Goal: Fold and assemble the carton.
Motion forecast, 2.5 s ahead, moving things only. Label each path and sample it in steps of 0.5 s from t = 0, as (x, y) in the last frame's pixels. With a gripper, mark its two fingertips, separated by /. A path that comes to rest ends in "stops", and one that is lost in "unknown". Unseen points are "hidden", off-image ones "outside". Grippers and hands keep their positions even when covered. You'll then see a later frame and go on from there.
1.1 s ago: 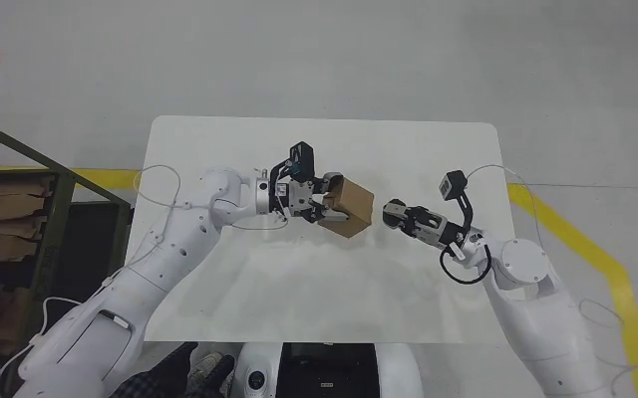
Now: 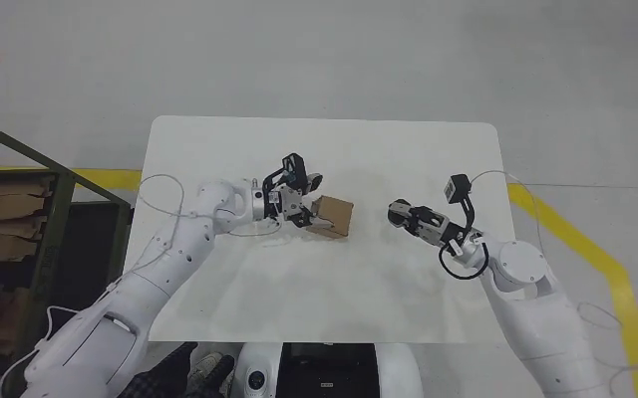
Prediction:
robot's left gripper: (320, 179)/(332, 227) (290, 153)/(309, 202) (237, 114)/(262, 149) (189, 104)/(219, 124) (168, 101)/(199, 117) (167, 101)/(199, 117)
robot's right gripper: (389, 204)/(389, 205) (394, 195)/(394, 196) (457, 139)/(457, 139) (491, 98)/(491, 99) (498, 93)/(498, 93) (503, 84)/(501, 111)

